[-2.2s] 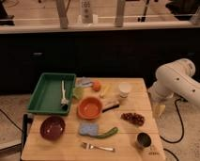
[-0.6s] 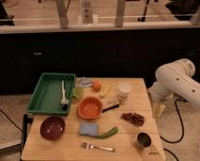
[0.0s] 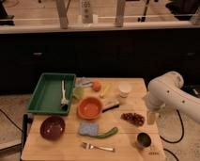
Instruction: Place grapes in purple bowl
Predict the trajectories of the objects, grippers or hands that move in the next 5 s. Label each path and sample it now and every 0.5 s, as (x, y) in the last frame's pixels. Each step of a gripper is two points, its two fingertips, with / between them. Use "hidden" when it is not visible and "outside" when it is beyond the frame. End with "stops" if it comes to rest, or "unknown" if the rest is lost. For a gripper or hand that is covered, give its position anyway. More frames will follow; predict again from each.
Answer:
robot's right gripper: (150, 124)/(144, 102) (146, 128)/(139, 106) (144, 129)/(137, 108) (143, 129)/(135, 109) (143, 130)/(134, 110) (143, 131)/(134, 111) (143, 131)/(134, 112) (143, 131)/(134, 112) (142, 130)/(134, 114) stops

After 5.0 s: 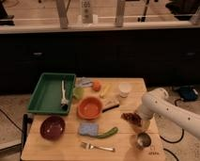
bunch of dark red grapes: (133, 119) (134, 118) (134, 117) (135, 117) (131, 114) (126, 113) (120, 112) (113, 112) (106, 113) (99, 116) (92, 119)
robot's right gripper: (144, 130)/(135, 114) (141, 126)/(137, 117) (140, 122)/(139, 120) (140, 118)/(139, 117) (136, 116)/(135, 114) (131, 114)/(130, 112) (125, 113)/(124, 111) (119, 112)/(117, 111) (114, 113)/(112, 111) (107, 115)/(105, 114) (98, 118)/(96, 117)

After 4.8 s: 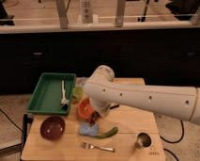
bunch of dark red grapes: (95, 117) (88, 121) (82, 123) (77, 124) (74, 125) (71, 126) (69, 127) (66, 127) (63, 128) (61, 128) (58, 128)
robot's right gripper: (101, 117)/(99, 115) (94, 119)/(92, 118) (88, 121)/(86, 120) (83, 122)/(81, 121) (81, 123)/(79, 122) (78, 124)/(76, 122) (76, 124)/(74, 123) (73, 125)/(71, 124) (70, 125)/(68, 124) (67, 126)/(65, 125) (64, 126)/(62, 125)

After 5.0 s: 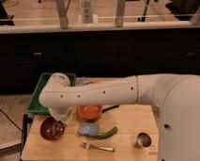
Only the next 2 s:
bunch of dark red grapes: (58, 128) (56, 127) (54, 127) (52, 126) (51, 126)
robot's right gripper: (64, 126)/(62, 125) (62, 125)/(60, 124) (60, 125)/(58, 124) (58, 124)/(56, 123) (57, 123)/(55, 122)

